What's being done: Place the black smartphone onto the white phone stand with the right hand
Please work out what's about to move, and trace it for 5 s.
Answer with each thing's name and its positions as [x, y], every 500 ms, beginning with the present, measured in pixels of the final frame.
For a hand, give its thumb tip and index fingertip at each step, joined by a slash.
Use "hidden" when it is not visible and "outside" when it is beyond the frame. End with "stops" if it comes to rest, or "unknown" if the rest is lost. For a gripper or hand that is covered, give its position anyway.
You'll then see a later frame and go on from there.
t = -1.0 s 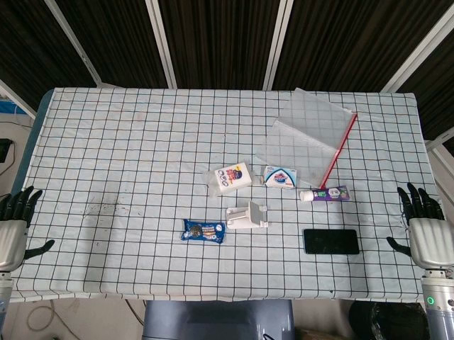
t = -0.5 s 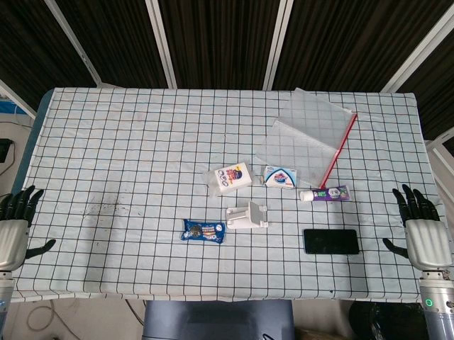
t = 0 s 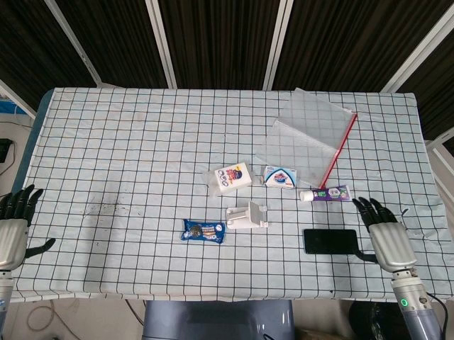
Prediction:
black smartphone: [331, 242] [331, 242] [331, 242] [331, 241] [331, 241] [331, 241] [331, 240] [329, 239] [317, 227] [294, 212] [269, 203]
right robot hand: [355, 251]/[353, 199] [329, 256]/[322, 220] [324, 259]/[318, 225] [323, 256]/[319, 225] [324, 253]/[323, 225] [327, 254]/[326, 227] [326, 253]/[326, 227] [324, 251]/[324, 225] [312, 240]/[314, 213] [290, 225]/[294, 198] [269, 218]/[270, 192]

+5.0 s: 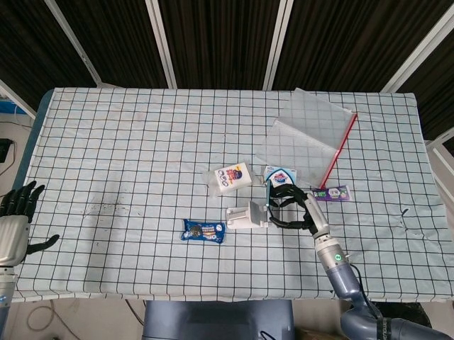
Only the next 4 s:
black smartphone: [270, 203] [260, 203] [257, 203] [256, 204] [255, 204] [255, 206] [252, 210] stops
right robot hand: [270, 217]/[271, 192] [261, 218]/[261, 193] [259, 217]/[258, 193] [257, 216]/[256, 193] [256, 217]/[256, 194] [255, 218]/[256, 194] [255, 223]/[262, 186] [265, 231]/[277, 184] [325, 233]/[336, 182]

